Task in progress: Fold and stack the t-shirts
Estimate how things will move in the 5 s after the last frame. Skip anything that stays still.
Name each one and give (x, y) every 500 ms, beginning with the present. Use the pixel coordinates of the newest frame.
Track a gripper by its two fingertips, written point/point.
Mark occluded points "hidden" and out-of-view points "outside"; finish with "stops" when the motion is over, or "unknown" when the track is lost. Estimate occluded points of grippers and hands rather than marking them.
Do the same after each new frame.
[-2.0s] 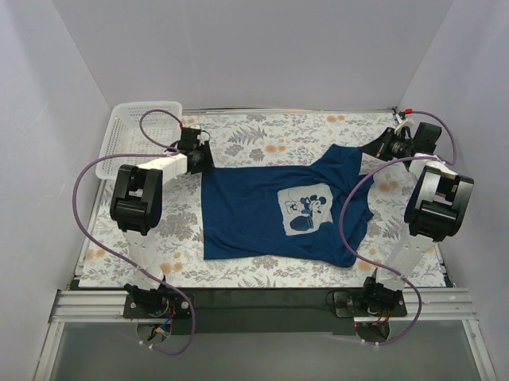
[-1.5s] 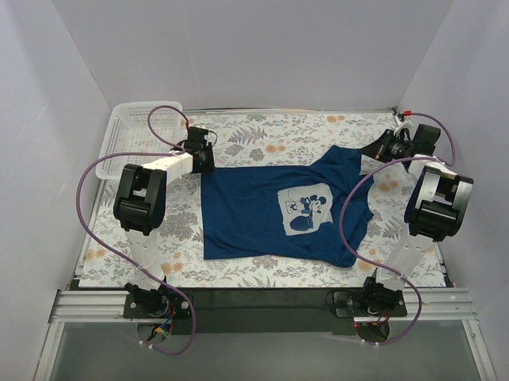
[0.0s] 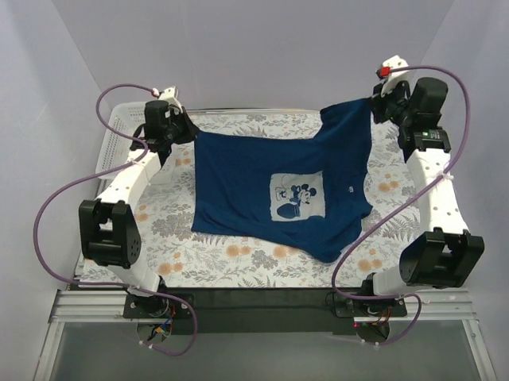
blue Mickey Mouse t-shirt: (289, 183) (298, 174) (307, 165) (274, 200) (274, 216) (278, 202) (274, 184) (270, 187) (270, 188) (270, 191) (269, 193)
robot's left gripper: (197, 130)/(199, 129) (152, 81)/(155, 81) (93, 81)/(98, 82) (174, 118)/(177, 117) (213, 136)/(216, 136) (203, 121)/(205, 121) (196, 112)/(199, 111) (195, 111)/(198, 110) (198, 122)/(200, 122) stops
robot's right gripper: (366, 99)/(368, 98) (454, 1)/outside outside (398, 69)/(400, 68) (360, 137)/(362, 136) (370, 106)/(372, 106) (357, 90)/(359, 90) (347, 105)/(348, 105) (347, 115)/(348, 115) (341, 131)/(342, 131) (352, 137)/(353, 137)

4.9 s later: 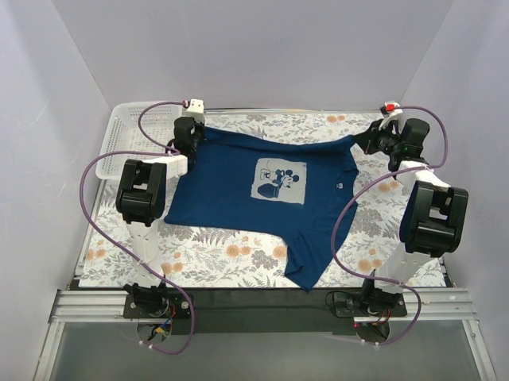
white plastic basket: (141, 140) (141, 140) (141, 140) (140, 140) (139, 141) (139, 141) (138, 141) (138, 141) (138, 141) (135, 141) (130, 142)
robot's left gripper: (197, 125)/(200, 125) (195, 132)/(198, 133) (192, 136)/(195, 136) (188, 136)/(191, 136) (186, 137)/(188, 137) (185, 137)/(188, 138) (185, 138)/(187, 138) (185, 139)/(188, 139) (186, 142)/(188, 142) (176, 132)/(196, 135) (181, 125)/(203, 128)
robot's right gripper: (352, 136)/(353, 136) (349, 143)/(350, 142) (350, 147)/(351, 147) (347, 158)/(348, 157) (345, 161)/(346, 161) (343, 166)/(344, 165) (343, 165)/(344, 164) (344, 165)/(344, 164) (344, 165)/(345, 164) (343, 169)/(344, 168) (342, 171)/(343, 171)

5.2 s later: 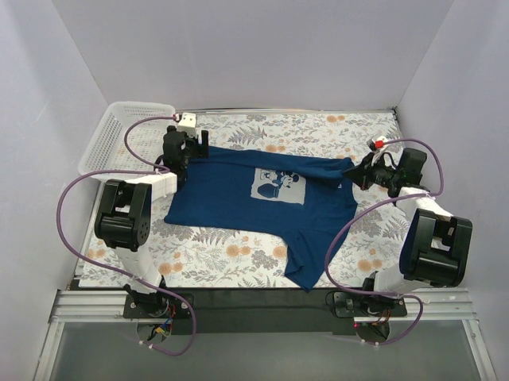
robot's left gripper: (185, 138)/(206, 141) (186, 142)/(207, 145) (189, 144)/(208, 145) (193, 146)/(204, 147) stops
robot's right gripper: (343, 172)/(344, 171) (341, 182)/(342, 181) (342, 182)/(343, 182) (343, 183)/(344, 182) (347, 174)/(348, 173) (346, 182)/(347, 181) (340, 198)/(348, 185) (351, 169)/(360, 168) (345, 163)/(352, 164) (345, 165)/(351, 166) (346, 167)/(348, 167)

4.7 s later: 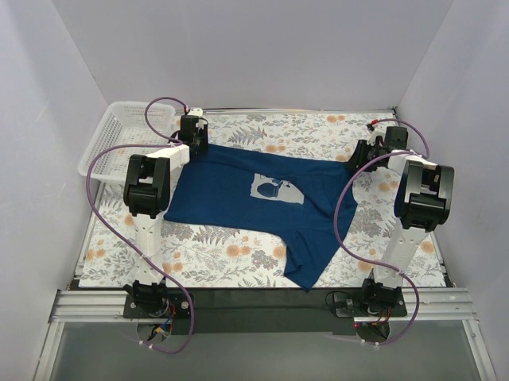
robot's left gripper: (193, 146)/(204, 146) (193, 146)/(203, 146) (193, 146)/(203, 146) (192, 145)/(207, 145) (193, 132)/(214, 131) (172, 160)/(197, 161) (168, 183)/(194, 183) stops
robot's right gripper: (345, 166)/(351, 167) (348, 167)/(349, 167) (353, 166)/(354, 166) (351, 157)/(361, 157) (317, 176)/(326, 170) (314, 179)/(322, 176) (316, 182)/(321, 180) (313, 184)/(313, 184) (302, 207)/(305, 198) (297, 206)/(300, 194) (292, 207)/(297, 198)

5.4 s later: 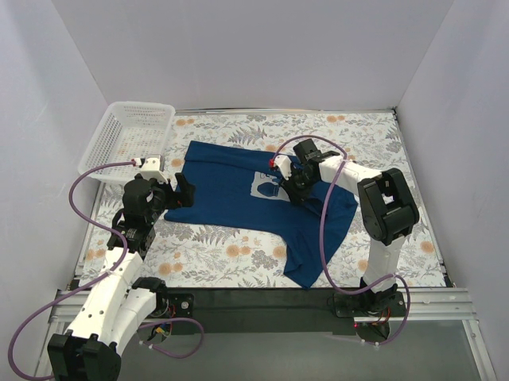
blue Mickey Mouse t-shirt: (269, 199) (269, 199) (269, 199) (269, 199) (269, 199) (269, 199) (269, 199) (271, 198) (274, 197) (278, 196) (281, 195)
robot's left gripper: (168, 186)/(194, 186) (169, 186)/(194, 186) (169, 186)/(194, 186) (169, 186)/(194, 186) (170, 185)/(196, 186) (171, 186)/(196, 186) (171, 186)/(196, 186) (171, 186)/(196, 187) (172, 187)/(197, 187) (172, 187)/(197, 187) (179, 188)/(203, 188)
robot's right gripper: (292, 203)/(295, 198) (292, 199)/(293, 198) (281, 202)/(284, 197) (311, 184)/(316, 181) (349, 167)/(356, 168) (346, 167)/(351, 168) (352, 163)/(353, 164) (355, 165)/(356, 165) (358, 160)/(360, 160) (364, 161)/(365, 161) (363, 160)/(375, 161)

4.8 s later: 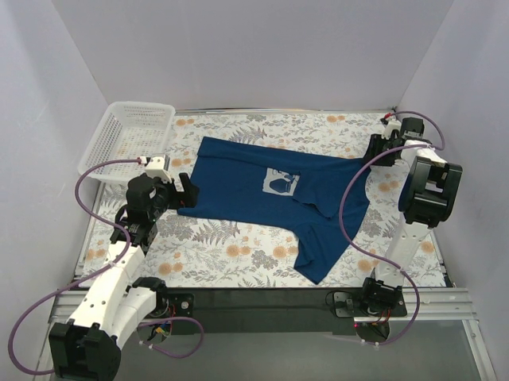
robot's left gripper: (174, 187)/(199, 188) (195, 164)/(214, 160) (207, 148)/(220, 145) (209, 149)/(222, 146) (209, 149)/(222, 146) (209, 149)/(222, 146) (209, 149)/(222, 146) (209, 149)/(222, 146) (208, 149)/(221, 146) (207, 148)/(221, 145) (208, 142)/(225, 138)
robot's right gripper: (362, 162)/(371, 163) (360, 158)/(371, 157) (354, 170)/(362, 169) (356, 179)/(364, 181) (356, 177)/(363, 179) (356, 177)/(361, 178) (355, 179)/(359, 181) (355, 182)/(356, 182) (359, 184)/(360, 184) (359, 183)/(363, 184) (350, 177)/(357, 175)

